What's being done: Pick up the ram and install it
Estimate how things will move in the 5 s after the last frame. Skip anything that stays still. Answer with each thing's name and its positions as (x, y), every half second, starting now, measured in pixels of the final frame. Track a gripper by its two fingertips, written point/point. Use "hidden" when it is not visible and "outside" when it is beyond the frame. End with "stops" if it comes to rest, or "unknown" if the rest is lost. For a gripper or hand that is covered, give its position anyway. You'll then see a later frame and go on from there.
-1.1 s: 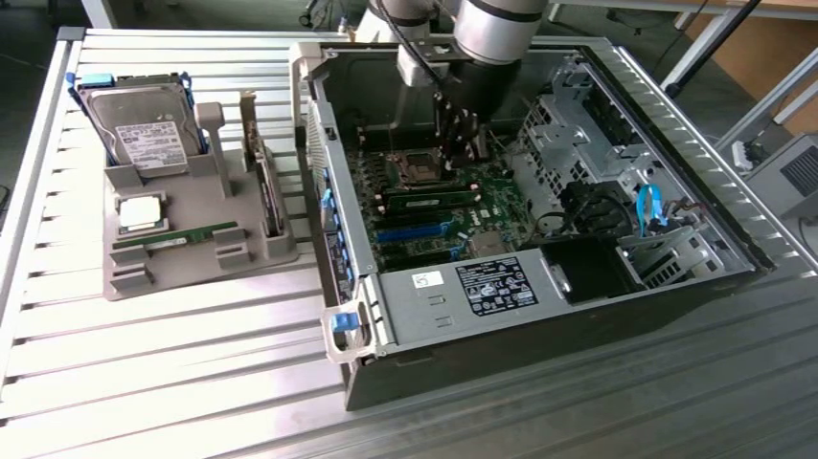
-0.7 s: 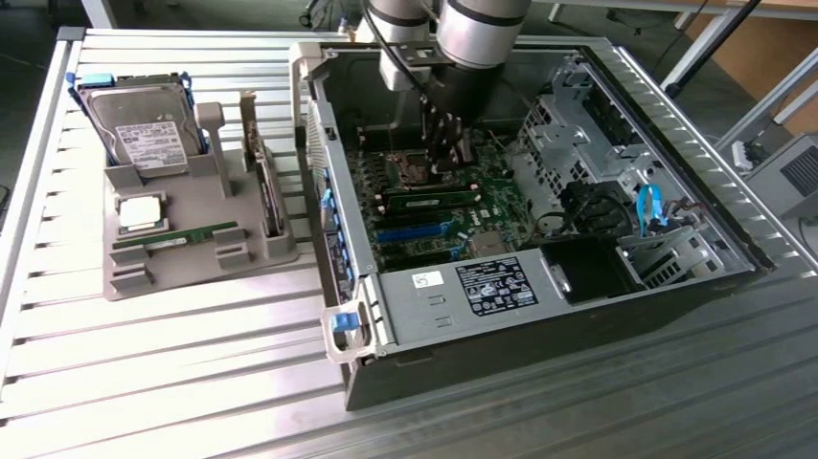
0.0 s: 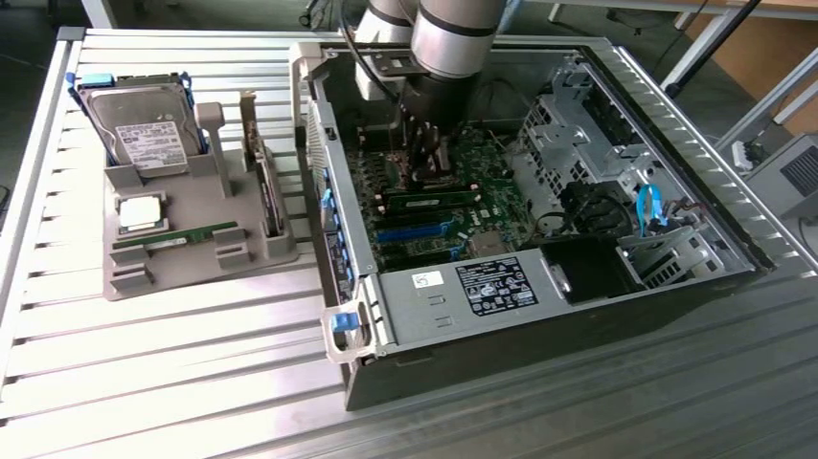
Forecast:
black robot gripper: (412, 186)/(418, 180) (408, 189)/(414, 183) (407, 191)/(413, 185) (411, 191)/(418, 184) (416, 190)/(422, 184) (420, 190)/(427, 184) (431, 186)/(437, 180) (450, 176)/(457, 170) (470, 166)/(476, 160) (489, 156)/(496, 150) (494, 150)/(500, 145)

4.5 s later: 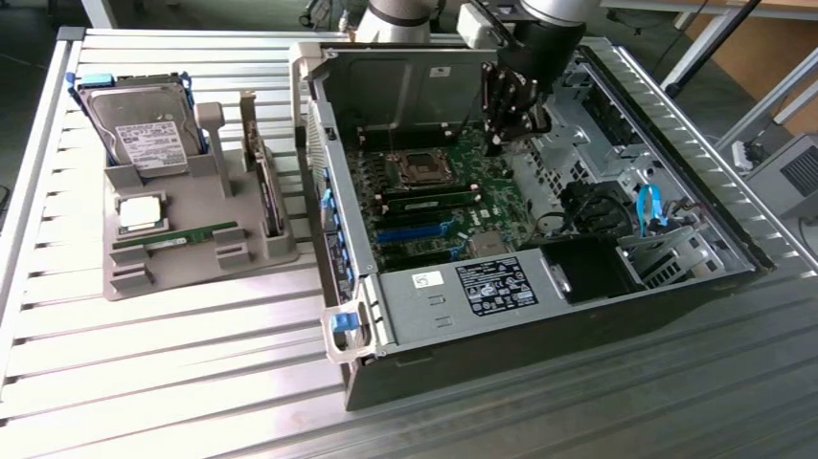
black robot gripper: (489, 156)/(496, 150) (494, 150)/(500, 145) (498, 144)/(505, 139) (496, 144)/(503, 139) (494, 143)/(502, 139) (491, 142)/(499, 139) (488, 141)/(497, 139) (486, 139)/(494, 139) (483, 138)/(492, 139) stops

